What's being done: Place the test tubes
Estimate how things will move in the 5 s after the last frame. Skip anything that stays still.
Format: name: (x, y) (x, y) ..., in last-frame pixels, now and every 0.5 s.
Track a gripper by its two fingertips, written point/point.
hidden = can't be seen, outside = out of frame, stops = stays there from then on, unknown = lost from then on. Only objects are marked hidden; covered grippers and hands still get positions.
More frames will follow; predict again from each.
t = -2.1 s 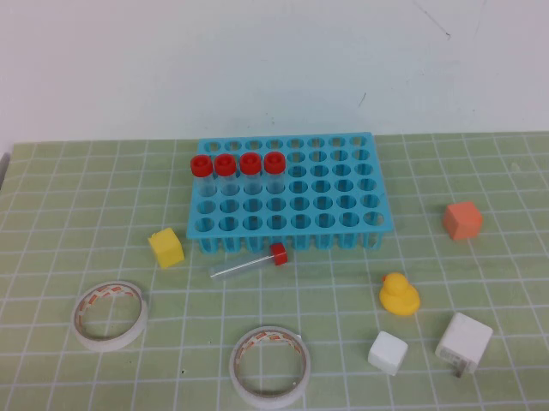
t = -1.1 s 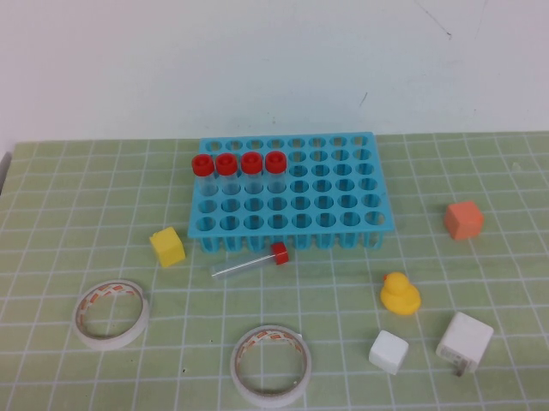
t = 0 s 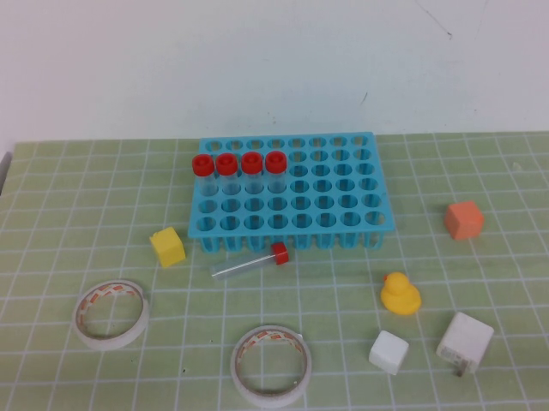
clear test tube with red cap: (250, 262) (250, 262) (250, 262) (250, 262) (250, 262) (250, 262) (250, 262) (250, 263) (253, 267) (265, 253) (316, 140)
left gripper: outside outside outside (79, 261)/(84, 301) (216, 256)/(201, 285) (239, 263)/(244, 296) (236, 259)/(242, 294) (232, 262)/(238, 298) (232, 270)/(239, 300) (243, 260)/(250, 279) (291, 163)/(300, 178)

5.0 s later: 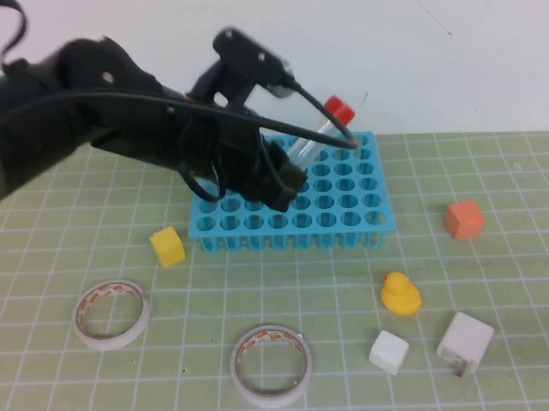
clear test tube with red cap: (316, 140) (335, 265) (353, 308) (351, 312) (349, 314) (349, 314) (349, 314) (346, 316) (345, 317) (351, 315) (331, 238)
left gripper: (291, 163)/(300, 178) (313, 282)/(323, 299) (345, 312)/(360, 329) (292, 237)/(309, 258) (221, 187)/(240, 217) (103, 234)/(127, 286) (97, 274)/(122, 328) (97, 276)/(122, 329) (98, 275)/(123, 327) (100, 272)/(124, 324) (104, 262)/(128, 315)
right gripper: outside outside outside outside (461, 321)/(480, 310) (344, 314)/(373, 323) (328, 333)/(368, 323) (328, 341)/(359, 330) (344, 338)/(362, 327) (355, 345)/(370, 332) (336, 275)/(354, 264)

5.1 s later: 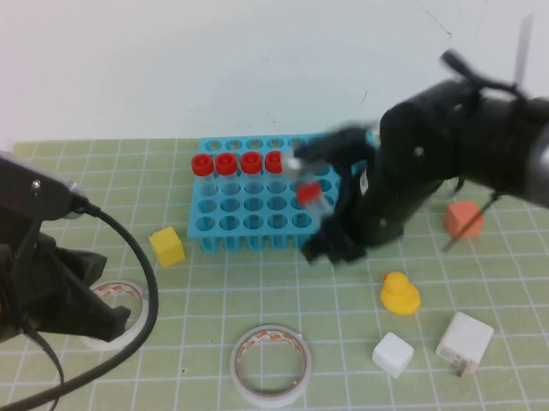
clear test tube with red cap: (325, 219) (320, 175) (326, 185) (315, 197) (293, 220) (294, 220) (299, 174) (276, 132) (286, 120) (292, 129) (295, 143)
left gripper: (106, 259)/(130, 313) (138, 205)/(157, 266) (201, 173)/(222, 204) (242, 172)/(283, 186) (259, 177)/(317, 195) (264, 169)/(304, 182) (268, 119)/(311, 140) (246, 86)/(285, 104) (265, 83)/(296, 97) (275, 96)/(302, 108) (279, 113)/(305, 123)
right gripper: (330, 257)/(349, 247) (313, 219)/(341, 206) (315, 228)/(352, 221) (307, 242)/(343, 234) (293, 269)/(325, 257) (287, 275)/(323, 256) (290, 255)/(344, 197) (425, 246)/(448, 210) (454, 372)/(459, 350) (457, 390)/(461, 370) (463, 375)/(467, 355)

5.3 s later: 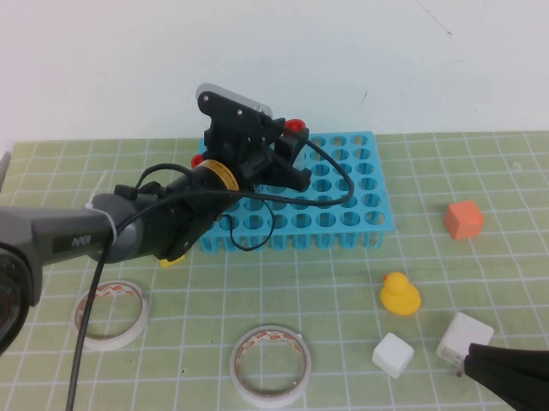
clear test tube with red cap: (297, 151) (298, 152) (298, 152) (299, 161) (299, 171) (299, 177) stops
left gripper: (282, 122)/(306, 132) (286, 122)/(311, 134) (286, 122)/(311, 134) (279, 114)/(303, 127) (272, 105)/(296, 120) (212, 65)/(239, 86) (129, 13)/(161, 43) outside outside outside outside
right gripper: (466, 366)/(471, 346) (466, 366)/(471, 346) (469, 359)/(475, 338) (476, 346)/(482, 327) (483, 333)/(490, 316) (487, 325)/(494, 309) outside outside outside outside outside

